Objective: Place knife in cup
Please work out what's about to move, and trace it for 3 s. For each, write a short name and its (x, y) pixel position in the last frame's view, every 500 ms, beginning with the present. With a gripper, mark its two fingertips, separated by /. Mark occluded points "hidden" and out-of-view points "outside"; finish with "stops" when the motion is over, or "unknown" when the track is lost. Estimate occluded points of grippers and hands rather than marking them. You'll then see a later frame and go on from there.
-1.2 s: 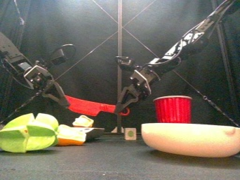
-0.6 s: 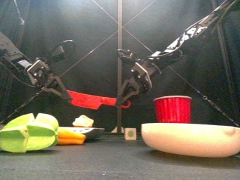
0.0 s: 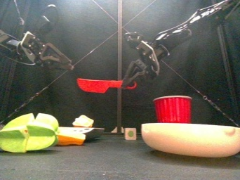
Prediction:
red plastic knife: (103, 85) (126, 74) (151, 74) (176, 74) (187, 77) (189, 80) (191, 84)
left gripper: (74, 67)/(72, 70) (70, 64)/(68, 67) (70, 65)/(68, 67) stops
right gripper: (122, 86)/(125, 87) (145, 68)/(149, 68) (171, 62)/(175, 62) (196, 56)/(200, 56) (204, 55)/(209, 55) (200, 57)/(207, 59) (196, 60)/(204, 62)

